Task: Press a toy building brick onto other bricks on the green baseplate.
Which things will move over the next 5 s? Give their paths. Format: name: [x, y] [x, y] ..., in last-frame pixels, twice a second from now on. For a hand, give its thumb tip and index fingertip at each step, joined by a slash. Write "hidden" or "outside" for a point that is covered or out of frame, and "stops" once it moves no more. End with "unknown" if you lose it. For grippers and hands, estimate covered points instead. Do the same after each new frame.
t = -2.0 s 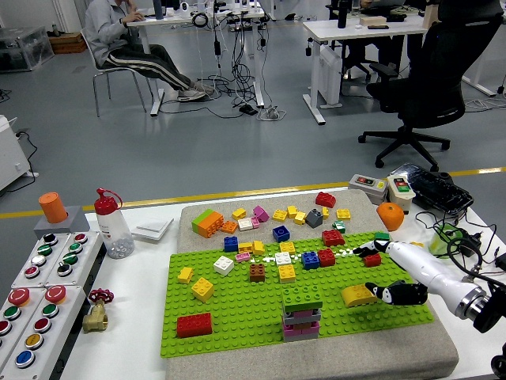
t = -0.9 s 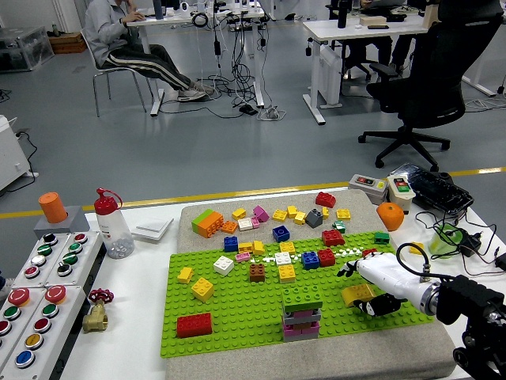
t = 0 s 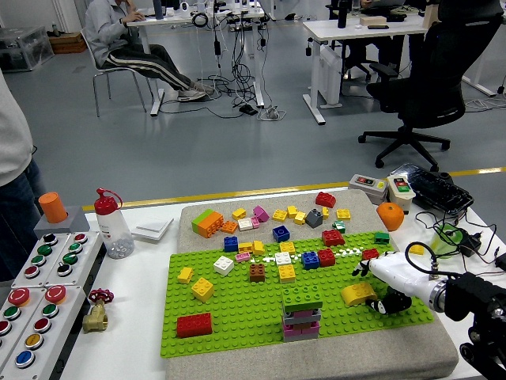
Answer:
yellow curved toy brick: [359, 294] [359, 294] [357, 292] [352, 275] [347, 250] [328, 255] [308, 278] [300, 288] stops
white and black robot hand: [367, 302]/[353, 274] [365, 302]/[355, 279] [361, 300]/[356, 281] [357, 284]/[352, 264] [352, 260]/[348, 238] [334, 265]/[327, 243] [315, 288]/[306, 265] [307, 298]/[298, 275] stops
human hand (with ring) on the left: outside outside [92, 138]/[96, 146] [165, 136]/[169, 146] [217, 134]/[222, 145] [277, 114]/[282, 124] [347, 97]/[350, 108] [406, 108]/[411, 120] outside outside outside

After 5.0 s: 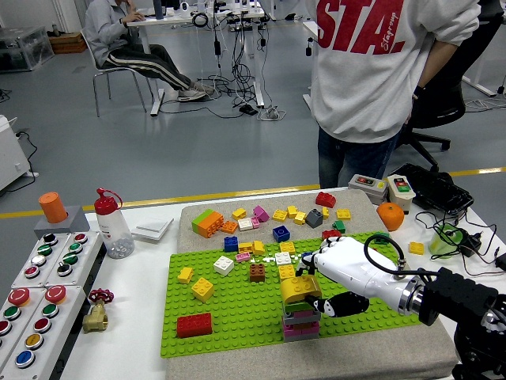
white and black robot hand: [307, 298]/[298, 275] [308, 300]/[299, 276] [308, 300]/[299, 276] [308, 300]/[299, 277] [308, 301]/[300, 278] [307, 303]/[299, 279] [307, 302]/[297, 278] [306, 301]/[291, 270] [305, 304]/[289, 273] [309, 306]/[295, 279] [311, 308]/[299, 282]
human hand (with ring) on the left: outside outside [224, 185]/[223, 195] [271, 299]/[267, 327] [281, 315]/[289, 340] stops
human hand (with wristwatch) on the right: [406, 116]/[403, 125] [358, 139]/[355, 147] outside outside outside outside outside outside outside outside outside

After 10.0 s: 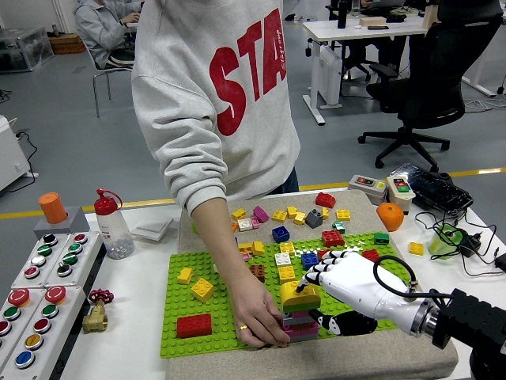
white and black robot hand: [311, 313]/[298, 291] [310, 313]/[297, 291] [306, 305]/[296, 285] [318, 266]/[311, 244] [356, 214]/[351, 189] [406, 222]/[389, 194] [426, 218]/[396, 200] [460, 207]/[437, 192] [474, 195]/[450, 183] [472, 194]/[448, 183] [462, 197]/[436, 183]
human hand (with ring) on the left: [281, 317]/[289, 340] [281, 319]/[287, 345] [225, 225]/[220, 244] [116, 130]/[114, 136] [19, 133]/[14, 129] outside outside outside outside outside outside
human hand (with wristwatch) on the right: outside outside outside [256, 146]/[257, 153] [155, 166]/[161, 171] outside outside outside outside outside outside

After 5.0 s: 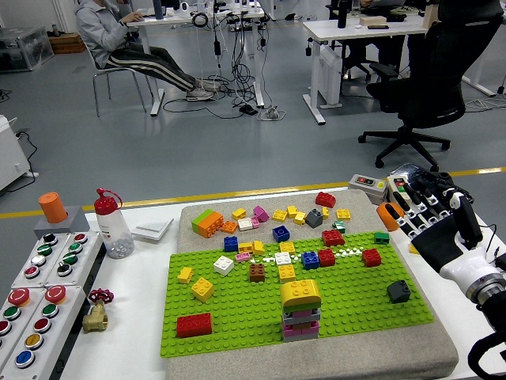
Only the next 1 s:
white and black robot hand: [462, 197]/[436, 183] [460, 204]/[429, 188] [460, 207]/[429, 190]

